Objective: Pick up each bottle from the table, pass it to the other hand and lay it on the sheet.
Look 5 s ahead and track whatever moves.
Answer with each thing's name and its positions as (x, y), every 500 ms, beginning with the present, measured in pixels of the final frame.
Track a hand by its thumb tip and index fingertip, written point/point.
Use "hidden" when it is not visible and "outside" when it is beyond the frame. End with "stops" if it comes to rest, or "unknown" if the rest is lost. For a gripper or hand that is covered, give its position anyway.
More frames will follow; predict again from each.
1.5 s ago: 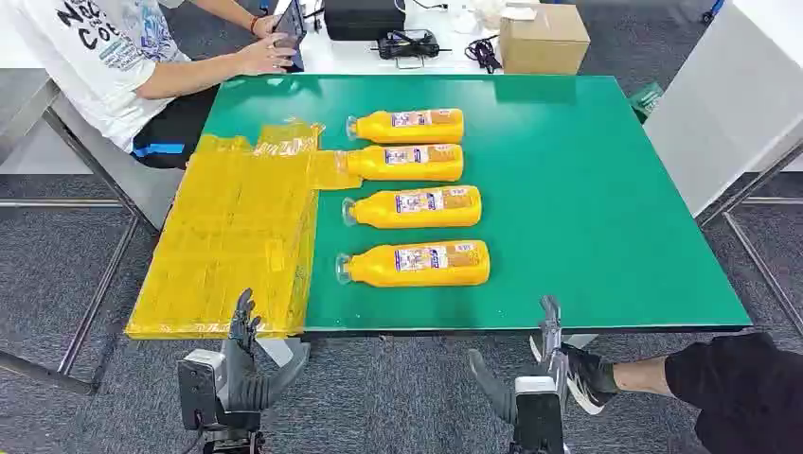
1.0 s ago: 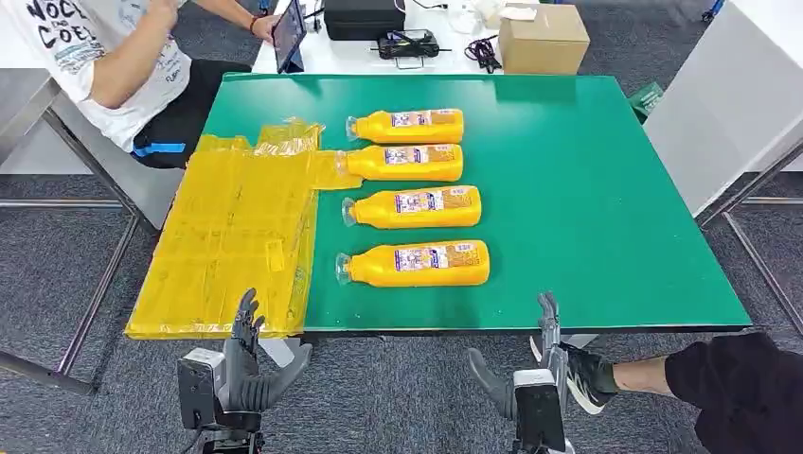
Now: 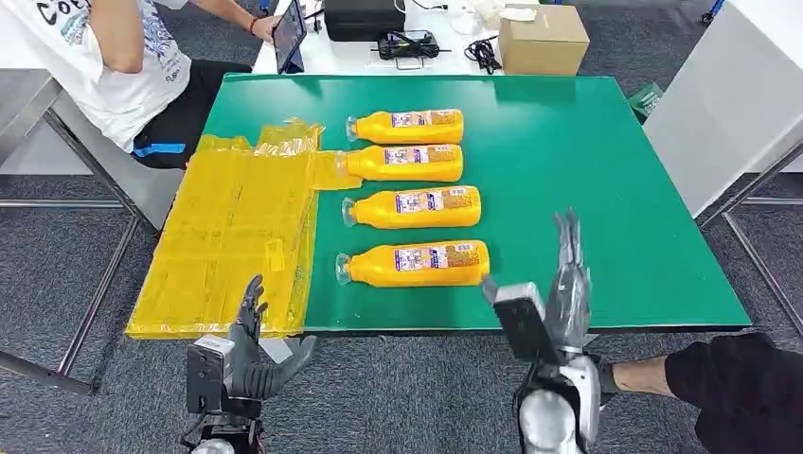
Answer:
orange detergent bottle: (417, 263) (417, 263) (417, 263) (417, 263) (417, 265) (418, 267) (419, 267) (419, 266) (384, 243) (472, 166) (464, 212)
left robot hand: (312, 337)/(260, 276) (317, 339)/(266, 276) (321, 340)/(271, 277) (325, 341)/(277, 277) (323, 342)/(275, 278) (321, 344)/(274, 280) (321, 345)/(275, 281) (321, 344)/(275, 281) (315, 341)/(269, 285) (315, 339)/(270, 285) (316, 335)/(284, 274)
right robot hand: (487, 280)/(558, 214) (456, 281)/(509, 216) (426, 282)/(460, 217) (395, 283)/(410, 218) (413, 290)/(415, 226) (430, 296)/(419, 235) (443, 297)/(430, 235) (447, 292)/(433, 242) (417, 283)/(414, 231) (465, 223)/(517, 163) (454, 264)/(503, 212)
human hand on the left: outside outside outside outside outside (198, 85)/(207, 100) (206, 108)/(211, 117) stops

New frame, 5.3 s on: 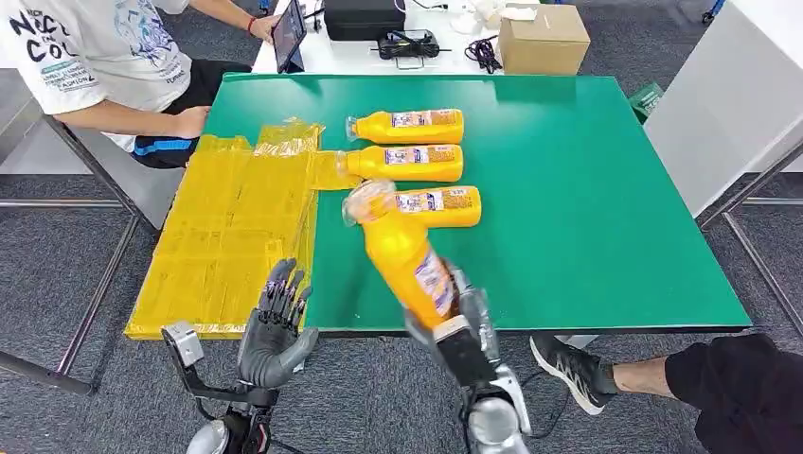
orange detergent bottle: (406, 261) (373, 284) (340, 307) (312, 326) (311, 328) (306, 323) (249, 275) (201, 222) (205, 228) (228, 263) (236, 271)
left robot hand: (315, 330)/(294, 261) (320, 331)/(299, 264) (325, 332)/(304, 267) (328, 332)/(308, 270) (328, 331)/(311, 279) (325, 323)/(307, 277) (278, 279)/(235, 241) (239, 232)/(214, 186) (240, 241)/(244, 190) (253, 278)/(267, 236) (268, 277)/(274, 236)
right robot hand: (408, 314)/(443, 261) (380, 336)/(409, 281) (351, 359)/(375, 301) (327, 378)/(345, 318) (322, 384)/(338, 313) (326, 370)/(344, 295) (409, 324)/(419, 240) (474, 273)/(489, 184) (466, 260)/(481, 176) (439, 268)/(441, 191) (429, 272)/(424, 199)
human hand on the left: (207, 109)/(212, 118) (207, 109)/(212, 118) (207, 109)/(212, 118) (207, 109)/(212, 118) (207, 109)/(212, 118) (207, 109)/(212, 118) (207, 109)/(212, 118) (207, 109)/(212, 118) (207, 110)/(212, 118) (207, 110)/(212, 118) (246, 126)/(255, 135)

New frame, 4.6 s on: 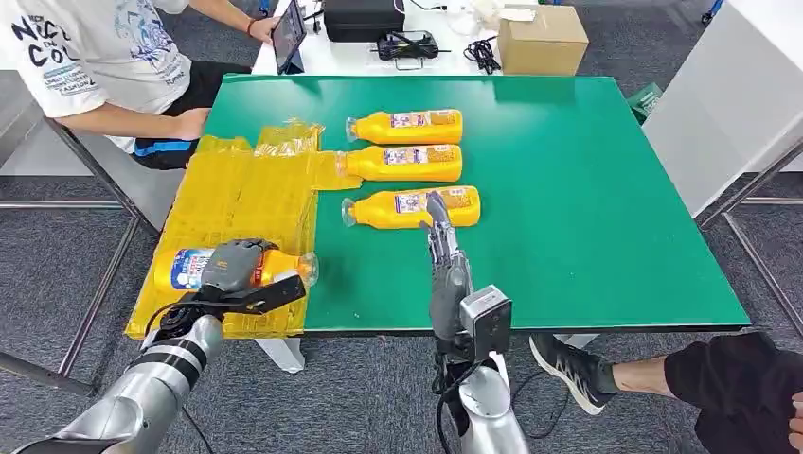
orange detergent bottle: (232, 270) (237, 272) (242, 274) (243, 275) (242, 275) (241, 276) (245, 161) (247, 131) stops
orange detergent bottle: (415, 207) (415, 207) (415, 207) (419, 222) (425, 246) (430, 271) (432, 276) stops
left robot hand: (256, 286)/(271, 245) (272, 274)/(274, 234) (287, 263)/(277, 223) (280, 257)/(252, 218) (257, 255)/(208, 217) (234, 254)/(163, 216) (237, 265)/(165, 225) (246, 273)/(179, 231) (256, 280)/(193, 236) (264, 284)/(204, 239) (270, 285)/(211, 240)
right robot hand: (434, 270)/(433, 194) (428, 272)/(422, 201) (422, 275)/(411, 207) (415, 277)/(414, 211) (408, 279)/(426, 212) (402, 282)/(438, 214) (413, 298)/(443, 230) (426, 303)/(442, 234) (438, 304)/(439, 234) (444, 307)/(435, 240) (447, 309)/(434, 246)
human hand on the left: (207, 110)/(212, 118) (256, 130)/(265, 140) (305, 149)/(319, 162) (304, 178)/(312, 194) (269, 214)/(265, 234) (234, 250)/(218, 273) (229, 146)/(229, 165) (221, 115)/(222, 133) (211, 111)/(207, 129) stops

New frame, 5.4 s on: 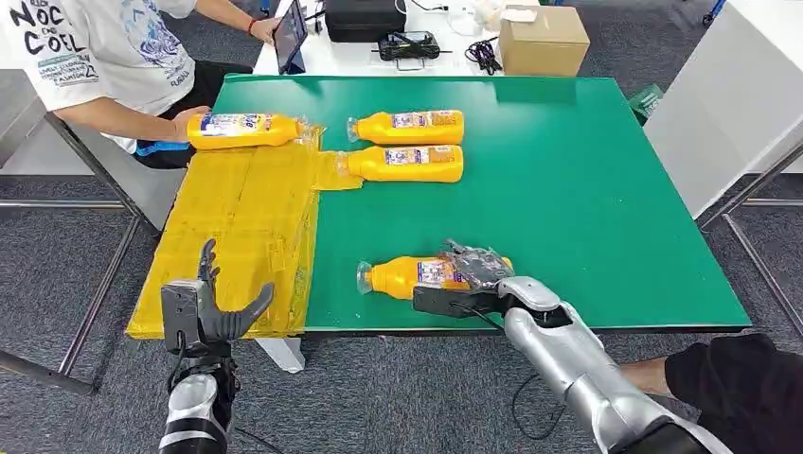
orange detergent bottle: (438, 278) (442, 277) (464, 223) (456, 208) (403, 250) (356, 287) (334, 302) (316, 315) (313, 314) (310, 313) (285, 283)
orange detergent bottle: (401, 163) (401, 163) (401, 163) (401, 163) (401, 163) (401, 163) (401, 163) (401, 163) (401, 163) (401, 163) (409, 193)
left robot hand: (270, 285)/(212, 240) (272, 286)/(215, 241) (287, 288)/(236, 242) (306, 296)/(262, 247) (330, 313)/(294, 260) (349, 327)/(321, 270) (342, 324)/(327, 266) (336, 322)/(330, 263) (332, 321)/(324, 268) (329, 320)/(318, 274) (306, 294)/(300, 246)
right robot hand: (459, 309)/(440, 250) (467, 307)/(452, 253) (468, 266)/(492, 212) (451, 257)/(495, 202) (406, 296)/(440, 240) (366, 330)/(390, 273) (345, 346)/(363, 285) (326, 359)/(340, 294) (322, 360)/(334, 291) (317, 362)/(328, 288) (352, 336)/(362, 254)
human hand on the left: (210, 109)/(201, 128) (210, 109)/(201, 128) (208, 108)/(200, 127) (207, 108)/(199, 127) (207, 108)/(199, 127) (207, 108)/(199, 127) (208, 108)/(199, 127) (220, 111)/(212, 130) (280, 125)/(273, 144) (340, 140)/(334, 159) (370, 175)/(366, 192)
human hand on the right: (281, 19)/(279, 43) (281, 19)/(279, 43) (280, 18)/(278, 42) (280, 18)/(277, 41) (280, 18)/(277, 41) (281, 16)/(279, 38) (284, 7)/(288, 19) (287, 0)/(295, 4) stops

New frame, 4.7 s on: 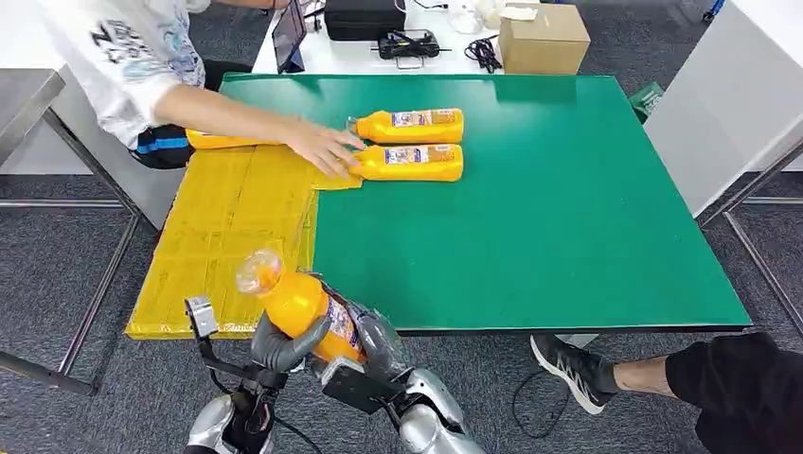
orange detergent bottle: (309, 312) (270, 263) (231, 214) (211, 208) (211, 225) (223, 251) (235, 271) stops
orange detergent bottle: (401, 163) (414, 214) (426, 264) (430, 285) stops
left robot hand: (327, 320)/(316, 276) (292, 276)/(288, 226) (256, 233)/(261, 177) (238, 229)/(246, 175) (237, 246)/(246, 197) (246, 272)/(259, 228) (260, 288)/(273, 246) (271, 274)/(275, 228) (261, 239)/(252, 203) (236, 211)/(216, 184) (169, 218)/(138, 193)
right robot hand: (315, 362)/(326, 287) (377, 319)/(386, 232) (438, 275)/(445, 177) (462, 257)/(469, 156) (460, 257)/(465, 157) (448, 263)/(445, 166) (433, 270)/(422, 178) (425, 272)/(411, 183) (418, 271)/(406, 187) (404, 271)/(405, 193) (380, 276)/(419, 207)
human hand on the left: (364, 145)/(359, 164) (375, 194)/(370, 211) (386, 243)/(382, 257) (306, 113)/(310, 128) (264, 17)/(274, 18) (275, 21)/(285, 13) (277, 23)/(289, 16) (276, 27)/(286, 21) (254, 35)/(262, 39) (232, 54)/(235, 66) (209, 103)/(205, 118)
human hand on the right: (287, 0)/(295, 4) (287, 1)/(294, 4) (286, 1)/(294, 5) (285, 1)/(292, 5) (284, 1)/(292, 4) (288, 1)/(303, 4) (294, 2)/(316, 4) (296, 2)/(319, 5) (291, 2)/(306, 6) (285, 3)/(294, 7) (278, 4)/(287, 10)

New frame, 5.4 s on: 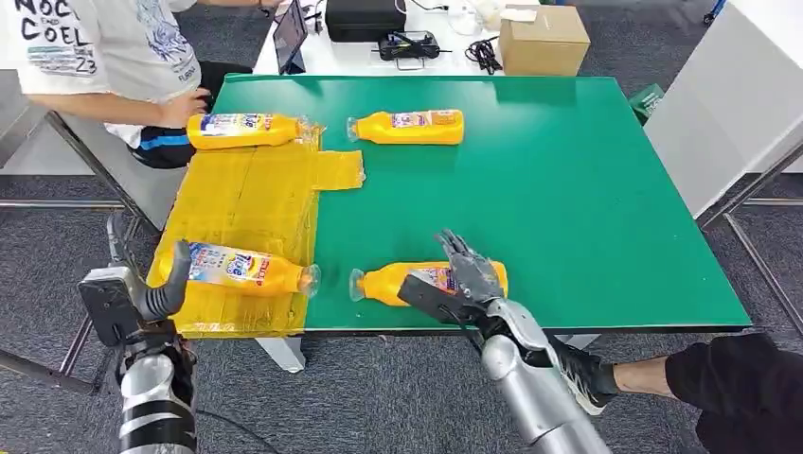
orange detergent bottle: (237, 270) (236, 251) (236, 222) (236, 159) (239, 154) stops
orange detergent bottle: (430, 285) (431, 283) (431, 281) (428, 270) (457, 213) (479, 197) (405, 250) (331, 282) (309, 295) (304, 299) (300, 302)
orange detergent bottle: (408, 127) (408, 127) (408, 127) (408, 127) (408, 127) (408, 127) (408, 127) (412, 127) (422, 219) (420, 276) (427, 282)
left robot hand: (183, 242)/(113, 218) (211, 251)/(139, 218) (235, 259)/(163, 217) (246, 260)/(178, 217) (265, 266)/(212, 224) (284, 275)/(256, 227) (309, 289)/(299, 228) (323, 305)/(316, 235) (327, 322)/(326, 244) (325, 326)/(331, 255) (322, 326)/(320, 267)
right robot hand: (410, 296)/(439, 235) (444, 303)/(451, 241) (470, 308)/(460, 247) (468, 304)/(459, 251) (471, 271)/(499, 219) (475, 263)/(526, 213) (416, 312)/(453, 254) (360, 348)/(379, 279) (340, 361)/(355, 287) (333, 363)/(347, 288) (331, 365)/(334, 283)
human hand on the left: (208, 92)/(207, 108) (207, 154)/(201, 175) (203, 193)/(195, 217) (192, 141)/(189, 158) (197, 125)/(194, 144) (205, 81)/(208, 99) (328, 97)/(327, 112) (387, 116)/(379, 137) (388, 208)/(382, 232) (373, 254)/(378, 272) (376, 252)/(381, 272)

